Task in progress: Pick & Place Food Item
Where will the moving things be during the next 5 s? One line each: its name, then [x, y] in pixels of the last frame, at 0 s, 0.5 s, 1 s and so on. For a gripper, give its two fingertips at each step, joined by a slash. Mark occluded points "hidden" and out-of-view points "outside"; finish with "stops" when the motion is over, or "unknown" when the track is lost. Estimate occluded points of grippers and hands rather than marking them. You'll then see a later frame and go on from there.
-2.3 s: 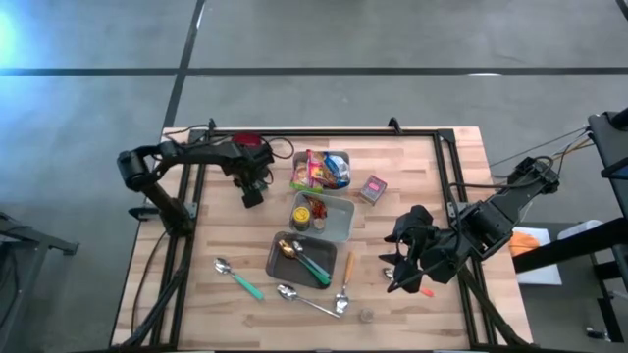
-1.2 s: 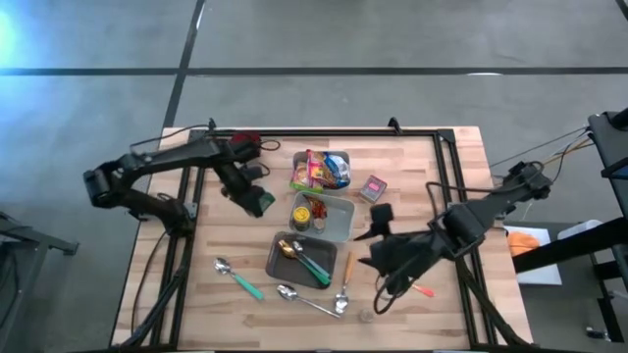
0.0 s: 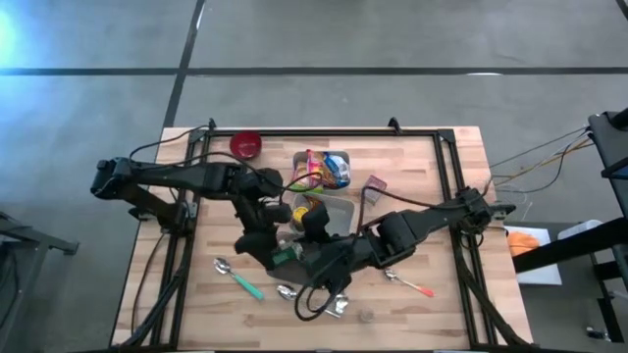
green spice tin: [286, 254] [289, 257] [289, 259] [292, 257] [309, 229] [336, 180] [341, 173] [329, 181] [324, 182] [319, 183] [320, 189]
robot's left gripper: [277, 259]/[272, 269] [286, 259]/[275, 270] [288, 262]/[276, 273] [291, 260]/[274, 275] [288, 230]/[275, 247] [310, 160]/[310, 182] [322, 161]/[323, 190] [323, 159]/[322, 193] [322, 173]/[316, 203] [318, 183]/[316, 194] [319, 188]/[315, 198]
robot's right gripper: [302, 256]/[296, 240] [298, 266]/[291, 247] [296, 265]/[290, 249] [297, 261]/[293, 251] [314, 239]/[312, 226] [346, 185]/[350, 174] [347, 181]/[352, 171] [337, 189]/[340, 178] [326, 198]/[328, 186] [325, 197]/[327, 185] [325, 210]/[329, 184]

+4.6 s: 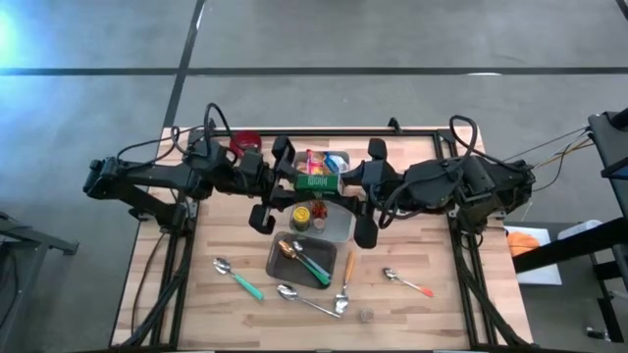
green spice tin: [318, 183] [321, 191] [318, 167] hidden hidden hidden hidden hidden hidden hidden hidden
robot's left gripper: [318, 183]/[315, 194] [320, 188]/[317, 199] [316, 163]/[317, 171] [328, 178]/[331, 184] [335, 195]/[337, 201] [332, 202]/[335, 208] [333, 214]/[335, 220] [325, 226]/[326, 232] [319, 228]/[320, 236] [316, 223]/[317, 243] [316, 221]/[317, 241]
robot's right gripper: [325, 197]/[327, 185] [326, 213]/[332, 179] [359, 200]/[373, 169] [382, 213]/[395, 182] [382, 219]/[395, 187] [382, 222]/[394, 191] [382, 224]/[393, 191] [384, 229]/[394, 196] [385, 232]/[394, 198] [384, 233]/[394, 199] [384, 238]/[393, 204]

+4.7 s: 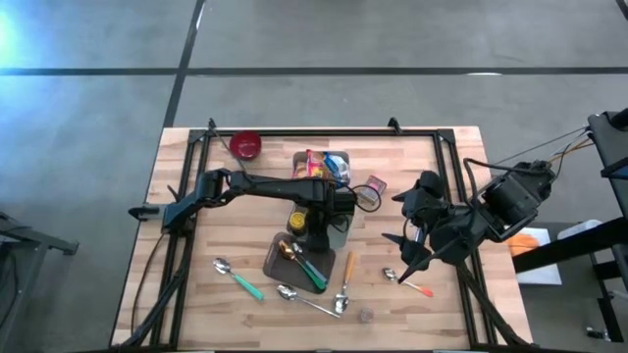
spoon with mint handle: [238, 278] [238, 278] [238, 278] [238, 278] [238, 278] [238, 278] [238, 278] [239, 276] [242, 278] [246, 276] [252, 269]
robot's left gripper: [316, 223]/[317, 243] [317, 218]/[318, 238] [294, 224]/[291, 244] [253, 255]/[248, 274] [238, 268]/[230, 285] [244, 272]/[235, 288] [243, 274]/[238, 283] [244, 278]/[241, 284] [242, 284]/[241, 285] [239, 277]/[238, 278] [246, 273]/[245, 275]

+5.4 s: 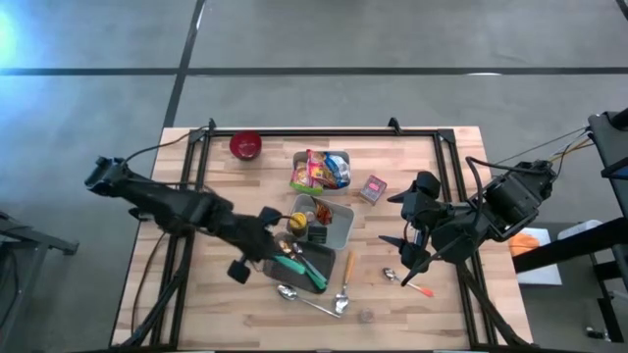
spoon with mint handle: [278, 257] [292, 262] stops
robot's left gripper: [278, 256]/[277, 257] [299, 262]/[298, 263] [303, 258]/[302, 259] [300, 261]/[299, 262] [295, 261]/[294, 262] [297, 259]/[294, 262] [297, 259]/[294, 262] [297, 258]/[293, 263] [300, 252]/[290, 265] [303, 237]/[300, 257] [286, 230]/[289, 245]
robot's right gripper: [380, 237]/[388, 202] [380, 237]/[388, 202] [378, 240]/[386, 206] [377, 240]/[386, 206] [377, 240]/[386, 206] [377, 240]/[386, 205] [377, 240]/[386, 206] [377, 240]/[386, 206] [377, 240]/[386, 206] [378, 239]/[385, 205] [364, 246]/[374, 213]

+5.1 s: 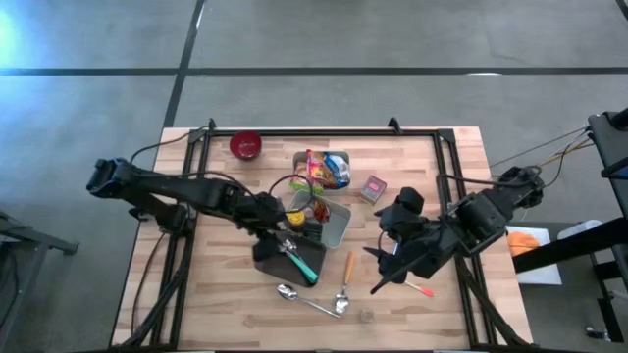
spoon with mint handle: [294, 259] [294, 259] [296, 260] [312, 266] stops
dark gray tray: [290, 258] [290, 258] [292, 258] [310, 265] stops
robot's left gripper: [280, 230]/[282, 244] [240, 244]/[241, 251] [255, 260]/[255, 263] [273, 267]/[273, 271] [262, 261]/[262, 265] [265, 252]/[265, 256] [265, 252]/[265, 256] [272, 255]/[272, 259] stops
robot's right gripper: [365, 248]/[375, 215] [362, 254]/[374, 223] [356, 254]/[369, 225] [356, 255]/[369, 225] [382, 267]/[397, 240] [396, 294]/[409, 268] [403, 294]/[412, 270] [394, 284]/[402, 260] [395, 281]/[401, 260] [398, 276]/[401, 267] [397, 278]/[398, 277]

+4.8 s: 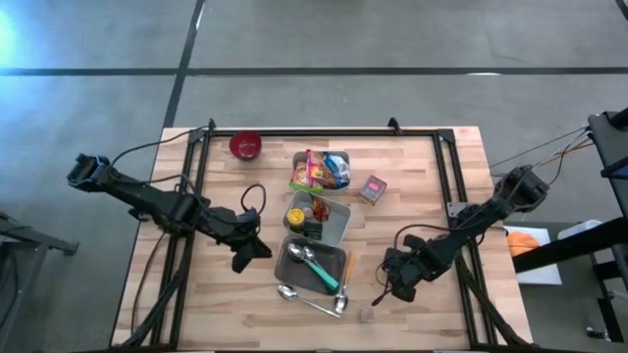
robot's left gripper: [271, 254]/[271, 257] [272, 253]/[272, 256] [271, 253]/[272, 256] [269, 246]/[269, 250] [263, 229]/[264, 232] [260, 227]/[260, 231] [254, 226]/[254, 229] stops
robot's right gripper: [400, 273]/[400, 272] [392, 281]/[392, 281] [379, 272]/[379, 272] [338, 249]/[338, 249] [312, 247]/[312, 247] [302, 256]/[302, 256] [306, 261]/[306, 261] [309, 255]/[309, 255] [309, 253]/[309, 253] [307, 256]/[308, 256] [304, 261]/[310, 255]

